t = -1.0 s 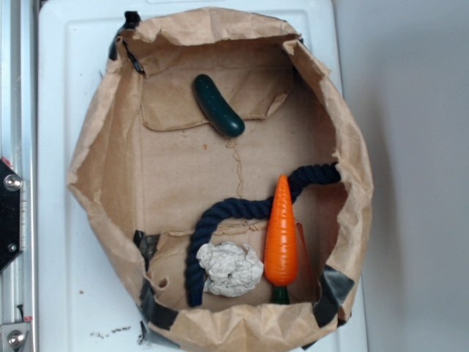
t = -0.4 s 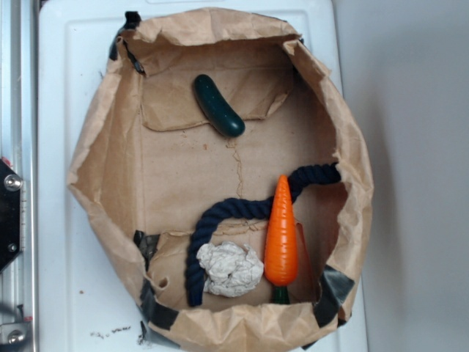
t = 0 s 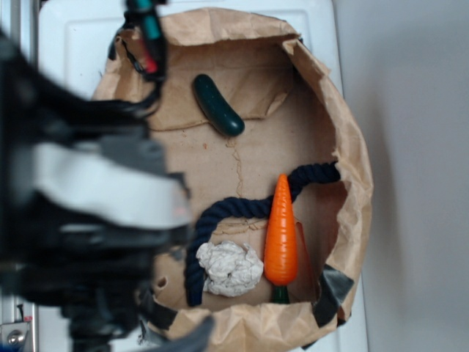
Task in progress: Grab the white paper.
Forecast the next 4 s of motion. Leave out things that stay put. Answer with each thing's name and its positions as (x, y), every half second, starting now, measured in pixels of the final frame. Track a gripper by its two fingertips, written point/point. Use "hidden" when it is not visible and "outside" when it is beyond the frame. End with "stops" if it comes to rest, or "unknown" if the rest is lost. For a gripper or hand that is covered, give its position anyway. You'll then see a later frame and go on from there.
orange toy carrot: (281, 241) (281, 241) (281, 241) (283, 240) (293, 240) (322, 246) (316, 242) (320, 239) (320, 239)
dark blue rope: (245, 210) (245, 210) (245, 210) (247, 209) (254, 206) (265, 199) (262, 199) stops
black robot gripper: (165, 187)/(150, 282) (188, 201)/(175, 287) (212, 216)/(200, 291) (237, 229)/(226, 294) (267, 239)/(258, 287) (296, 244)/(289, 286) (250, 248)/(242, 290) (206, 227)/(199, 273) (205, 180)/(196, 229)

